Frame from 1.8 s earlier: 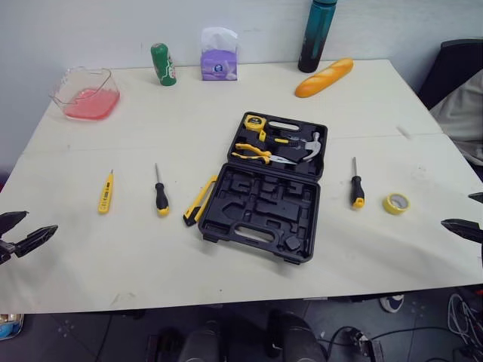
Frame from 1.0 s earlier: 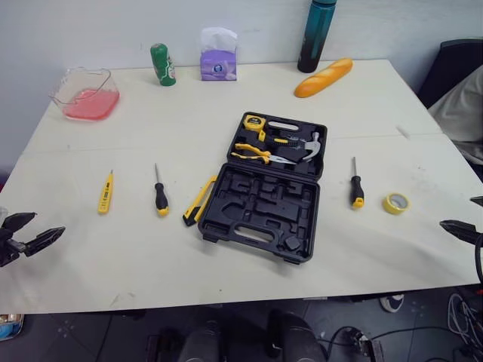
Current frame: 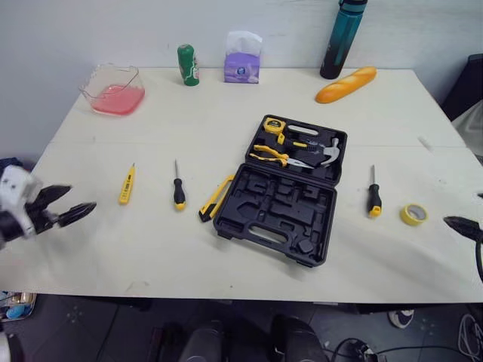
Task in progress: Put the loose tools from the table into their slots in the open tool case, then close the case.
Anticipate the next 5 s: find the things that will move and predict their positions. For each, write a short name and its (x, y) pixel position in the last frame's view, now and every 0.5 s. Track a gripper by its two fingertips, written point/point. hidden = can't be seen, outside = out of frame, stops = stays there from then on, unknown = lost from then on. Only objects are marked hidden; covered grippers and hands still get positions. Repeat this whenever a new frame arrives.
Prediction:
black tool case: (285, 191) (282, 190) (281, 190) (283, 192) (291, 203) (291, 213) (291, 222) stops
black and yellow screwdriver: (178, 188) (175, 188) (174, 188) (173, 188) (175, 187) (175, 187) (175, 187) (175, 187) (175, 187) (177, 186) (185, 180)
left gripper: (72, 187)/(97, 204) (211, 155)/(215, 163) (224, 160)/(227, 165) (236, 165)/(238, 169) (236, 178)/(237, 183) (214, 187)/(216, 195) (191, 196)/(195, 208) (56, 227)/(81, 235) (72, 211)/(102, 217) (135, 202)/(167, 200) (163, 189)/(186, 190)
right gripper: (443, 219)/(477, 195) (359, 190)/(372, 177) (344, 188)/(352, 181) (334, 187)/(337, 183) (343, 192)/(348, 187) (359, 202)/(365, 194) (374, 211)/(382, 201) outside (424, 207)/(451, 184) (323, 210)/(342, 172) (292, 214)/(309, 174)

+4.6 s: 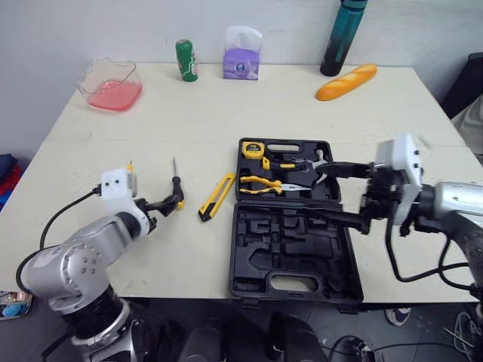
black tool case: (293, 224) (294, 224) (295, 225) (295, 225) (295, 225) (295, 225) (294, 222) (289, 216) stops
black and yellow screwdriver: (177, 186) (186, 178) (196, 170) (235, 188) (275, 211) (280, 212) (278, 208) (274, 203) (274, 202) (273, 204) (270, 205)
left gripper: (148, 201)/(180, 197) (167, 186)/(188, 188) (186, 172)/(197, 180) (232, 186)/(233, 195) (275, 208)/(271, 215) (278, 209)/(274, 216) (277, 206)/(273, 213) (278, 202)/(274, 210) (283, 198)/(280, 203) (284, 199)/(281, 204) (262, 201)/(262, 207)
right gripper: (297, 210)/(315, 169) (290, 215)/(307, 176) (284, 219)/(300, 183) (303, 239)/(325, 207) (331, 256)/(356, 227) (332, 254)/(359, 226) (329, 253)/(356, 225) (326, 254)/(354, 226) (326, 246)/(353, 219) (325, 246)/(352, 218) (339, 246)/(366, 220)

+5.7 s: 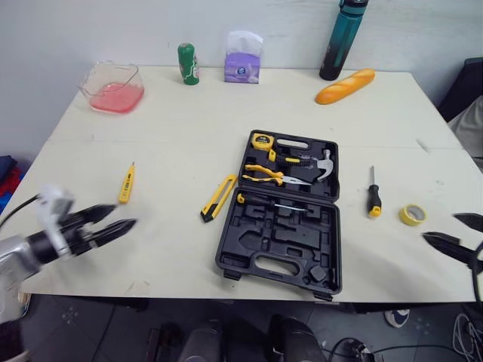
black tool case: (283, 216) (278, 215) (278, 215) (276, 214) (275, 214) (272, 213) (275, 213) (276, 213) (276, 213) (276, 213) (278, 217)
black and yellow screwdriver: (268, 204) (264, 204) (263, 204) (262, 204) (260, 203) (258, 203) (260, 202) (262, 202) (262, 202) (262, 202) (264, 206)
black and yellow screwdriver: (374, 195) (370, 193) (369, 192) (368, 191) (367, 187) (365, 178) (296, 206) (292, 212) (293, 218) (293, 218) (293, 222)
yellow voltage tester pen: (128, 184) (122, 186) (121, 186) (119, 186) hidden hidden (115, 186) (117, 185) (118, 185) (118, 185) hidden
yellow utility knife: (219, 198) (214, 198) (213, 198) (211, 199) (209, 199) (207, 200) (209, 198) (211, 198) (211, 198) stops
yellow tape roll: (412, 215) (408, 213) (408, 212) (408, 210) hidden (411, 205) hidden hidden hidden (408, 210) (405, 215)
left gripper: (117, 206)/(137, 219) (30, 224)/(66, 228) (109, 198)/(132, 216) (212, 176)/(218, 214) (260, 169)/(258, 212) (257, 163)/(257, 203) (228, 201)/(225, 241) (229, 199)/(227, 239) (234, 199)/(232, 238) (240, 199)/(237, 238) (241, 194)/(239, 234)
right gripper: (422, 235)/(454, 215) (465, 237)/(481, 219) (424, 226)/(456, 210) (370, 208)/(401, 196) (356, 192)/(377, 184) (361, 185)/(373, 182) (294, 218)/(296, 206) (290, 221)/(293, 208) (294, 225)/(299, 194) (283, 216)/(284, 207) (283, 219)/(285, 213)

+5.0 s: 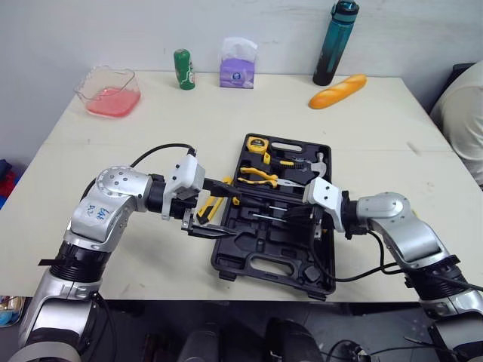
yellow voltage tester pen: hidden (122, 186) (119, 187) (117, 188) (118, 186) (118, 186) (162, 197) (237, 215) (255, 218) stops
yellow tape roll: (405, 215) (407, 213) (407, 212) (406, 210) hidden hidden hidden (409, 210) (411, 212) (414, 214) (414, 214)
left gripper: (241, 194)/(239, 234) (171, 202)/(180, 228) (68, 216)/(95, 222) (66, 207)/(97, 208) (100, 189)/(129, 191) (112, 185)/(128, 187) (158, 194)/(164, 200) (230, 207)/(232, 221) (249, 209)/(248, 222) (257, 211)/(255, 228) (271, 200)/(264, 215)
right gripper: (283, 219)/(285, 213) (347, 217)/(362, 205) (440, 222)/(459, 206) (408, 221)/(426, 197) (312, 219)/(325, 181) (270, 222)/(279, 177) (278, 238)/(287, 195) (297, 265)/(306, 225) (304, 268)/(317, 231) stops

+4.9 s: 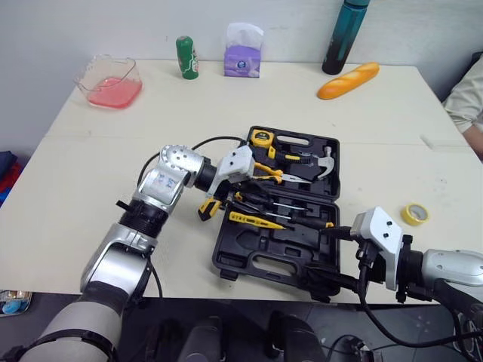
yellow utility knife: (217, 196) (218, 197) (215, 199) (214, 199) (211, 200) (213, 198) (215, 195) (229, 204) (250, 223) (271, 241) (276, 246)
left gripper: (272, 198)/(264, 214) (269, 206)/(263, 217) (245, 208)/(249, 222) (113, 198)/(134, 213) (113, 198)/(138, 211) (182, 203)/(207, 217) (200, 196)/(215, 206) (217, 203)/(227, 212) (235, 217)/(242, 229) (253, 232)/(256, 246) (250, 230)/(255, 251)
right gripper: (306, 268)/(319, 232) (305, 264)/(317, 227) (317, 259)/(335, 228) (445, 250)/(477, 234) (439, 248)/(457, 228) (324, 237)/(344, 205) (285, 234)/(304, 198) (281, 243)/(299, 206) (298, 259)/(317, 223) (316, 276)/(335, 241) (323, 278)/(343, 243)

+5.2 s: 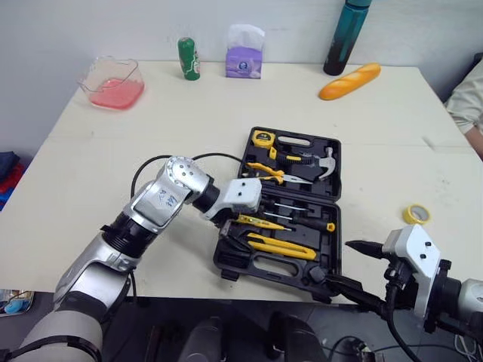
yellow tape roll: (416, 214) (417, 216) (408, 214) (408, 214) (408, 213) (408, 211) (410, 212) (412, 214) (417, 215) (375, 229) (319, 247)
left gripper: (246, 227)/(253, 252) (266, 241)/(269, 250) (258, 245)/(257, 251) (149, 181)/(171, 197) (207, 177)/(219, 206) (264, 173)/(266, 216) (288, 171)/(286, 219) (289, 170)/(287, 218) (293, 170)/(290, 219) (283, 189)/(276, 236) (269, 213)/(259, 257)
right gripper: (325, 278)/(345, 243) (308, 274)/(328, 239) (315, 276)/(337, 243) (459, 264)/(481, 241) (432, 249)/(452, 225) (406, 234)/(422, 208) (394, 230)/(408, 204) (398, 235)/(411, 209) (400, 233)/(414, 210) (362, 246)/(372, 227) (315, 262)/(320, 248)

